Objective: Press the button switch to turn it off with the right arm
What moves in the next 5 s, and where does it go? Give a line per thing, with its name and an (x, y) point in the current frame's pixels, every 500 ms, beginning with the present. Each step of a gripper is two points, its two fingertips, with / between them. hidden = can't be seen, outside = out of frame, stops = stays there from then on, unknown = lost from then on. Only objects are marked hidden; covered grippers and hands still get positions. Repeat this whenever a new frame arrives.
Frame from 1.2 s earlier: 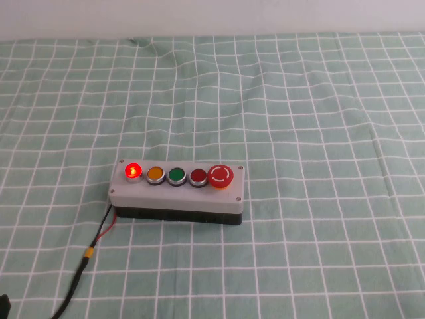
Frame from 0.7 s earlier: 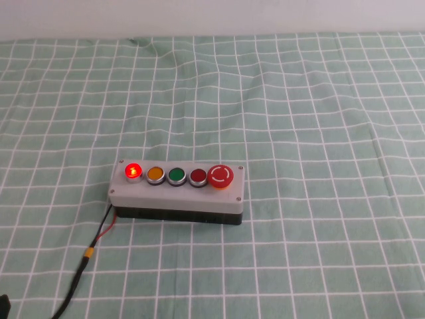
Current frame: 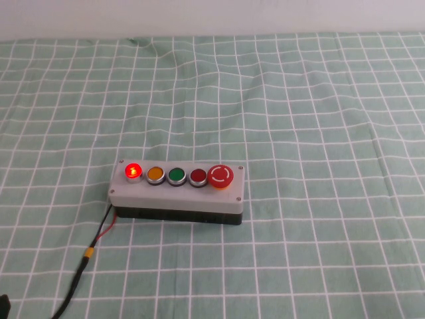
right gripper: outside outside outside outside outside outside (220, 102)/(217, 92) (130, 149)/(124, 141) (112, 141)/(105, 133) (111, 122)/(104, 114) (153, 86)/(143, 76)

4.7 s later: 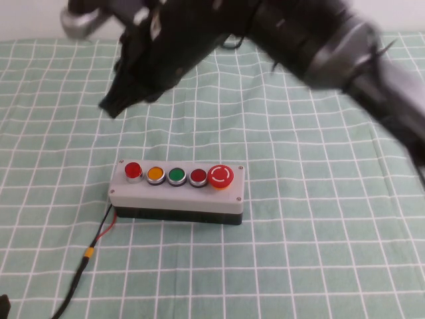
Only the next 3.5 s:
right gripper: (111, 115)/(103, 106) (181, 67)/(170, 55) (318, 158)/(315, 150) (390, 266)/(392, 259) outside outside outside outside

